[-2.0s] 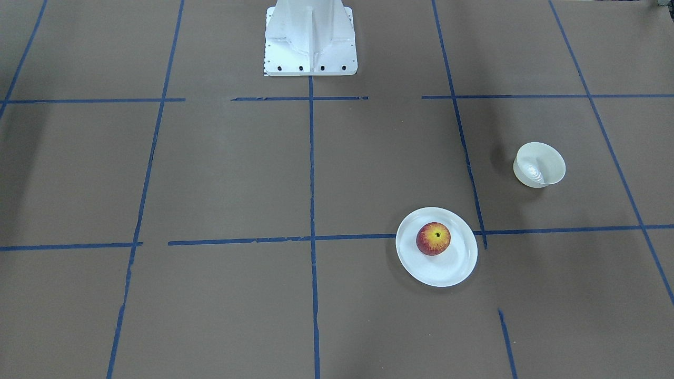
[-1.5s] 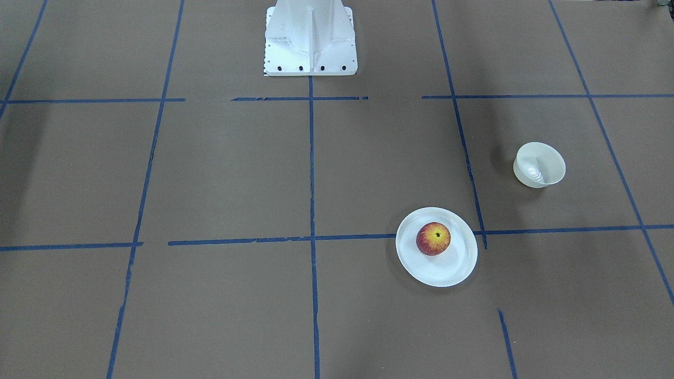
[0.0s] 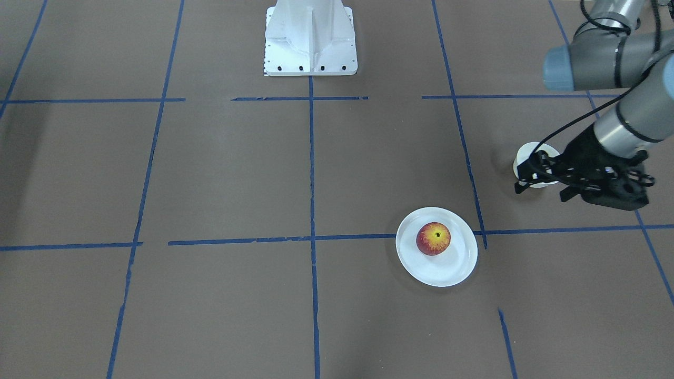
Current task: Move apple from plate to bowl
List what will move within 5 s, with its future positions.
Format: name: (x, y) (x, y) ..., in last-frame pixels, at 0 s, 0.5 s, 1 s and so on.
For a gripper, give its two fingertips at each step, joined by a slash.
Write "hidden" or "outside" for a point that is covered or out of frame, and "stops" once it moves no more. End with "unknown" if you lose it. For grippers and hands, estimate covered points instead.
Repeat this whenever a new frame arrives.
red-yellow apple: (433, 239) (433, 239) (433, 239) (433, 239) (433, 239) (433, 239) (434, 239) (463, 231) (507, 195) (543, 164) (553, 162)
robot's left gripper: (565, 199)/(522, 190) (493, 204)/(453, 203) (466, 224)/(426, 227) (458, 233)/(420, 236) (456, 236)/(419, 238) (451, 236)/(415, 238) (446, 238)/(418, 240) (469, 239)/(439, 240) (520, 190)/(489, 189) (557, 163)/(529, 162) (563, 164)/(537, 165)

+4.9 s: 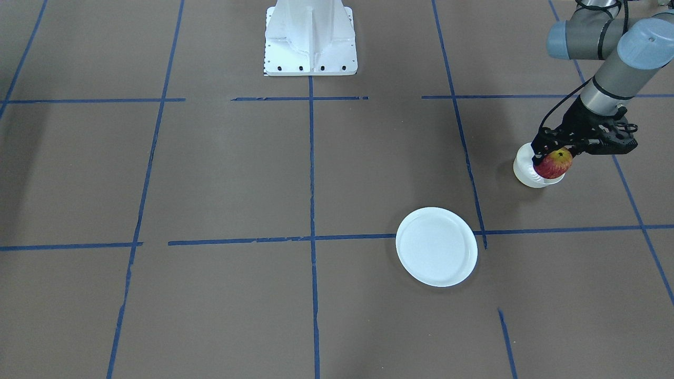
robot's left gripper: (563, 163)/(536, 164) (565, 164)/(538, 166) (560, 163)/(534, 164) (554, 161)/(529, 162) (557, 160)/(527, 161) (559, 156)/(524, 156) (594, 167)/(551, 161) outside/(645, 161) outside outside outside

